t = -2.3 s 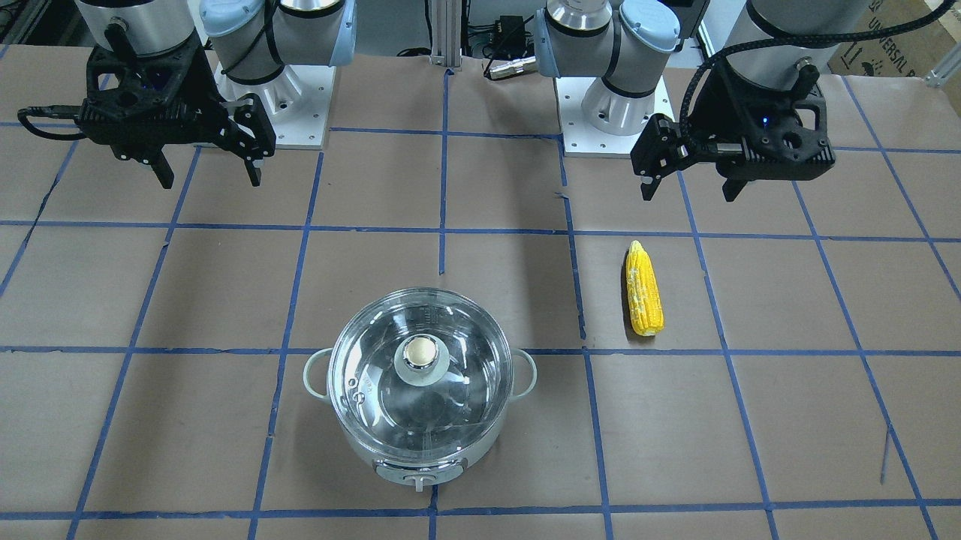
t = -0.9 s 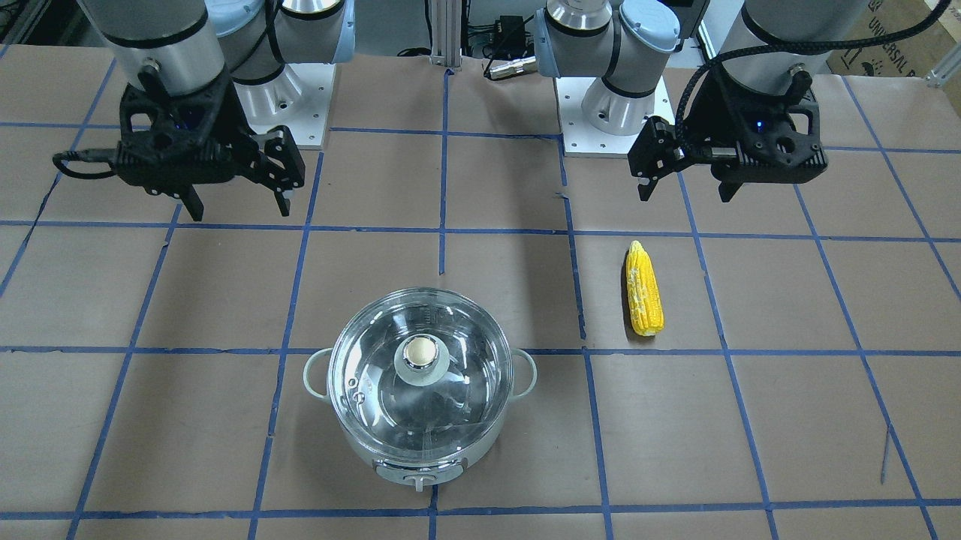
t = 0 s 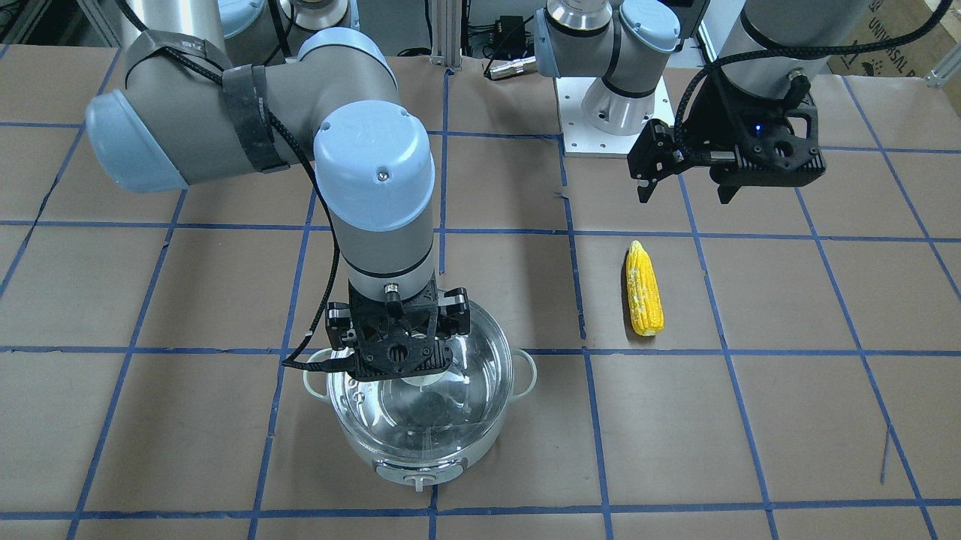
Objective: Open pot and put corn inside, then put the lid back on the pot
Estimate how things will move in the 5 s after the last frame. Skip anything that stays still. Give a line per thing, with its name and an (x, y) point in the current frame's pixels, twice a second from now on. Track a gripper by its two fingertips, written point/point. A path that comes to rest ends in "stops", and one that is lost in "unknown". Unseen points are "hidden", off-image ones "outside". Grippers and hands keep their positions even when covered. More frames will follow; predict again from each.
glass pot lid: (420, 368) (420, 368) (420, 368) (420, 368) (422, 368) (426, 368) (431, 368) (429, 370) (411, 373) (333, 377) (256, 381)
robot's left gripper: (717, 199)/(644, 198) (718, 206)/(647, 203) (721, 237)/(657, 234) (718, 247)/(660, 243) (712, 255)/(654, 251) (708, 258)/(652, 254) (697, 268)/(643, 264) (688, 275)/(635, 271) (680, 275)/(629, 271) (672, 293)/(623, 289) (666, 302)/(620, 298)
robot's right gripper: (437, 349)/(368, 356) (441, 358)/(377, 365) (439, 360)/(381, 367) (439, 363)/(382, 370) (438, 364)/(391, 370) (458, 363)/(413, 369) (458, 364)/(418, 370) (453, 367)/(416, 372) (449, 369)/(412, 375) (438, 366)/(399, 372) (360, 358)/(314, 365)

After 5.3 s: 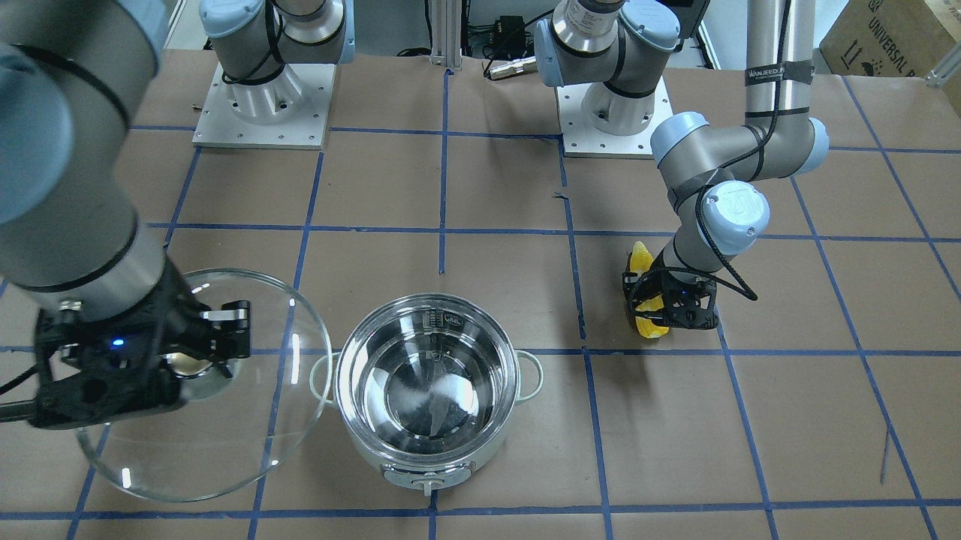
glass pot lid: (204, 384) (127, 391) (108, 397) (105, 398) (105, 397) (105, 396) (108, 393) (132, 390) (256, 392) (326, 383) (396, 374)
yellow corn cob: (647, 291) (641, 294) (581, 309) (531, 335) (489, 364) (448, 392) stops
robot's left gripper: (662, 304)/(631, 302) (646, 308)/(630, 308) (601, 322)/(583, 323) (520, 351)/(500, 351) (469, 385)/(449, 385) (458, 384)/(419, 384) (478, 373)/(409, 370) (561, 338)/(488, 331) (666, 269)/(593, 261) (711, 230)/(636, 227) (715, 230)/(641, 227)
robot's right gripper: (239, 370)/(187, 379) (131, 380)/(75, 387) (122, 388)/(67, 394) (126, 389)/(72, 396) (124, 387)/(70, 394) (122, 385)/(67, 391) (124, 381)/(69, 387) (168, 379)/(115, 385) (351, 381)/(306, 384) (425, 372)/(385, 373) (437, 369)/(400, 369)

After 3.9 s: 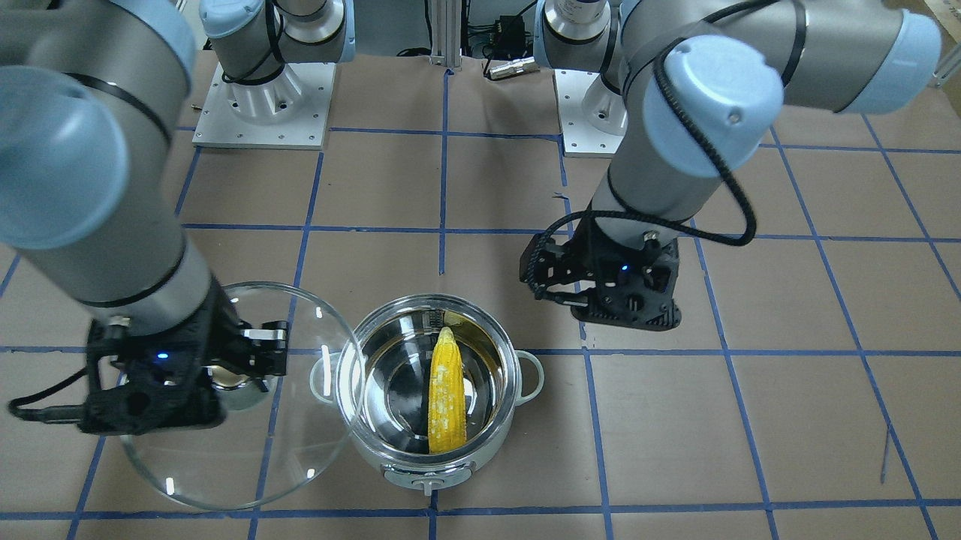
glass pot lid: (240, 395) (310, 385) (380, 376) (422, 370) (424, 369) (425, 368) stops
robot's left gripper: (643, 283)/(571, 274) (708, 233)/(633, 230) (715, 229)/(641, 227) stops
robot's right gripper: (315, 384)/(268, 387) (418, 373)/(377, 375) (436, 368)/(398, 369) (440, 368)/(402, 369) (441, 367)/(404, 367) (445, 366)/(408, 366) (445, 364)/(408, 365) (449, 365)/(386, 366) (353, 379)/(270, 385) (242, 350)/(153, 351) (242, 284)/(154, 289)

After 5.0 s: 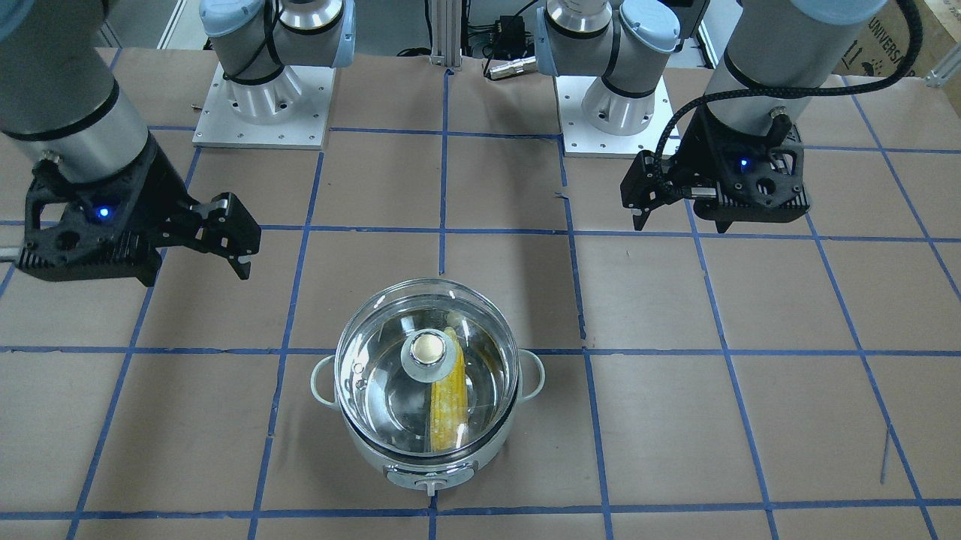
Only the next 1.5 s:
robot's right gripper: (243, 277)/(156, 282) (266, 209)/(183, 215) (274, 193)/(195, 198) (264, 194)/(183, 197)

